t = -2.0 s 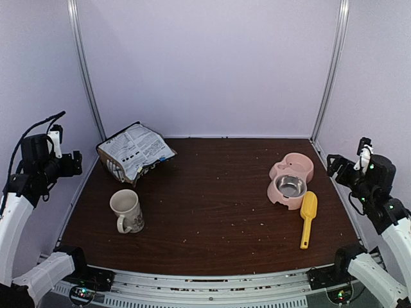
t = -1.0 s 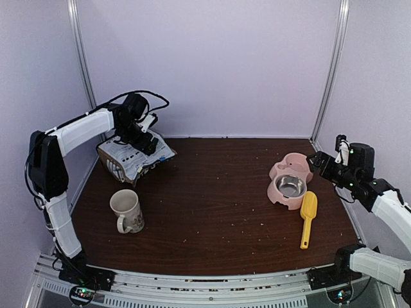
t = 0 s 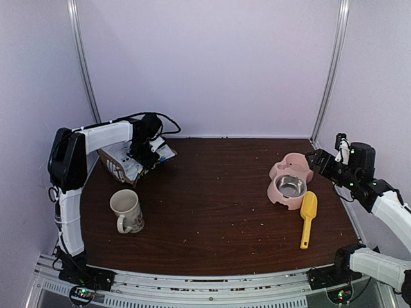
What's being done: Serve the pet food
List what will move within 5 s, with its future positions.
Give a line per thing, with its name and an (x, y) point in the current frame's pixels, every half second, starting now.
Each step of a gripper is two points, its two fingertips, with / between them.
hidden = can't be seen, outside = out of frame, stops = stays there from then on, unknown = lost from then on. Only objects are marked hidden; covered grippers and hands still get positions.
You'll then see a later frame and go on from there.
dog food bag: (134, 153) (134, 153) (134, 151) (164, 161) (183, 189) (176, 191) (176, 191) (176, 191) (177, 192) (186, 199) (198, 205)
blue binder clip: (162, 159) (162, 159) (160, 150) (177, 120) (187, 139) (182, 144) (182, 144) (182, 144) (184, 146) (200, 160) (217, 171)
yellow binder clip: (140, 170) (140, 170) (138, 162) (155, 142) (157, 157) (149, 162) (148, 162) (148, 162) (149, 163) (159, 165) (173, 166)
robot's left gripper: (145, 163)/(151, 168) (148, 165)/(148, 165) (147, 159)/(147, 159) (167, 132)/(167, 132) (171, 152)/(171, 152) (145, 125)/(160, 129) (124, 170)/(140, 174) (131, 174)/(142, 177) (137, 177)/(139, 178) (143, 176)/(143, 176) (152, 168)/(158, 177)
robot's right gripper: (306, 155)/(324, 165) (308, 154)/(325, 163) (310, 153)/(327, 164) (312, 156)/(329, 167) (312, 158)/(329, 169) (299, 166)/(315, 172) (254, 163)/(268, 163) (207, 140)/(220, 142) (193, 140)/(198, 141) (216, 159)/(217, 159) (238, 184)/(247, 179)

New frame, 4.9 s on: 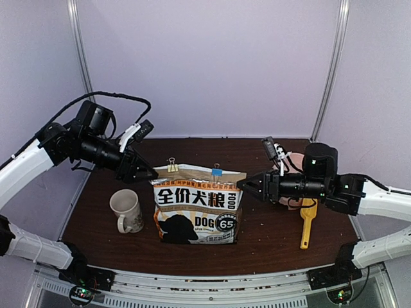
robot's left gripper: (152, 169)/(157, 177) (149, 150)/(156, 169) (156, 167)/(159, 173) (158, 171)/(158, 171) stops
robot's right gripper: (238, 184)/(245, 180) (236, 170)/(252, 154) (220, 193)/(239, 166) (215, 191)/(233, 162) (213, 174)/(237, 146) (222, 139)/(249, 124) (210, 163)/(226, 154) (211, 165)/(221, 161) (211, 166)/(216, 163) (210, 163)/(214, 161) (212, 160)/(218, 155)

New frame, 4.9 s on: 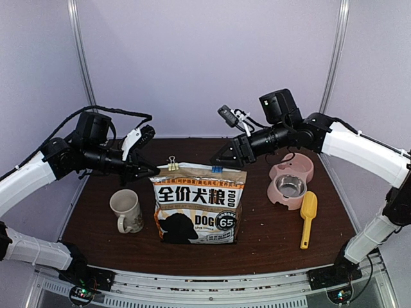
blue binder clip: (217, 168) (217, 168) (217, 168) (217, 166) (238, 145) (262, 190) (253, 208) (253, 220) stops
robot's right gripper: (212, 161)/(218, 156) (210, 162)/(219, 155) (210, 165)/(214, 161) (211, 159)/(212, 158) (234, 135)/(236, 135) (259, 188)/(262, 188) (251, 203)/(254, 203) (248, 204)/(261, 207) (251, 160)/(267, 160) (190, 152)/(201, 146) (165, 168)/(175, 159)

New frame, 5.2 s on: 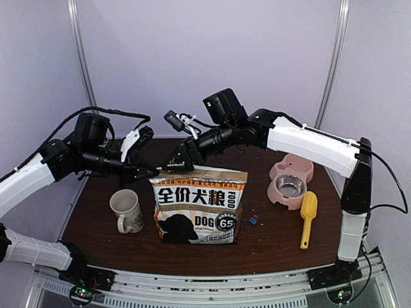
yellow binder clip: (172, 166) (172, 167) (191, 150) (241, 178) (267, 214) (266, 225) stops
robot's left gripper: (158, 173)/(158, 173) (158, 173)/(159, 173) (158, 173)/(158, 173) (157, 167)/(159, 175) (138, 161)/(148, 170) (141, 177)/(150, 184) (142, 185)/(150, 191) (151, 203)/(157, 207) (169, 217)/(174, 221) (172, 215)/(178, 217) (169, 194)/(175, 196)
robot's right gripper: (164, 167)/(172, 159) (166, 163)/(169, 161) (171, 153)/(174, 151) (252, 162)/(255, 161) (269, 212)/(273, 212) (263, 216)/(280, 217) (261, 154)/(280, 148) (206, 174)/(219, 156) (194, 182)/(205, 162) (202, 163)/(203, 160) (208, 160)/(208, 160)

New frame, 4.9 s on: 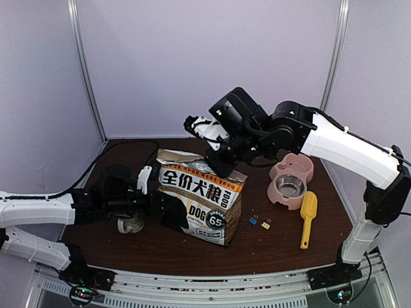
robot's left gripper: (171, 199)/(176, 200) (170, 167)/(178, 168) (157, 169)/(167, 170) (156, 176)/(166, 176) (163, 174)/(172, 174) (179, 169)/(187, 164) (184, 177)/(192, 169) (190, 171)/(195, 165) (191, 165)/(191, 165) (165, 153)/(165, 153) (147, 143)/(160, 146)
robot's right gripper: (208, 160)/(208, 159) (212, 158)/(213, 157) (197, 162)/(212, 147) (203, 161)/(214, 149) (213, 150)/(213, 149) (195, 157)/(196, 156) (194, 157)/(194, 157) (194, 156)/(195, 156) (196, 155)/(197, 155) (225, 150)/(225, 150) (232, 132)/(254, 136)

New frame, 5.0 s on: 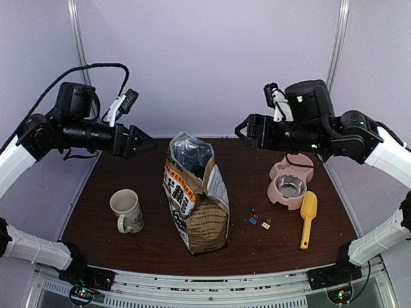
yellow plastic scoop: (308, 216) (308, 216) (308, 216) (309, 216) (312, 206) (303, 179) (257, 173) (232, 175) stops
robot's left gripper: (144, 142)/(158, 145) (134, 164)/(150, 166) (136, 162)/(150, 162) (135, 163)/(149, 163) (134, 163)/(148, 163) (141, 143)/(155, 144) (178, 147)/(193, 148) (189, 153)/(203, 152) (198, 155)/(203, 155) (201, 156)/(202, 156) (199, 158)/(199, 158)
robot's right gripper: (237, 130)/(259, 134) (308, 194)/(326, 201) (314, 211)/(322, 219) (312, 213)/(315, 216) (318, 209)/(319, 210) (310, 173)/(311, 173) (257, 164)/(258, 163) (234, 162)/(235, 161) (233, 162)/(234, 161) (234, 161)/(235, 160) (224, 168)/(247, 147)

